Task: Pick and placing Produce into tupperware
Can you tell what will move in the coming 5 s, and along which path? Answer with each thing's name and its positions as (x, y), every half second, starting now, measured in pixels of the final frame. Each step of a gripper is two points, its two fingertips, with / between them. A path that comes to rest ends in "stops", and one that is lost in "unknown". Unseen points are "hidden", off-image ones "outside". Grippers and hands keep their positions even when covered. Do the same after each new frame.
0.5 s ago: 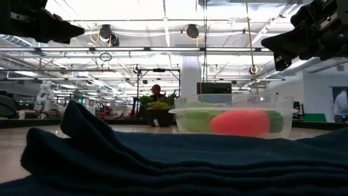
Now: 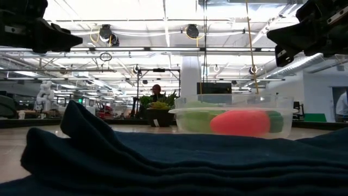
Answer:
robot's left gripper: (81, 41)/(81, 41) (84, 43)/(84, 43) (86, 48)/(86, 48) (85, 45)/(85, 45) (81, 44)/(81, 44) (78, 45)/(78, 45) (77, 49)/(77, 49) stops
robot's right gripper: (270, 41)/(270, 41) (269, 33)/(269, 33) (265, 37)/(265, 37) (271, 40)/(271, 40) (275, 40)/(275, 40) (277, 40)/(277, 40) (277, 41)/(277, 41) (276, 39)/(276, 39) stops

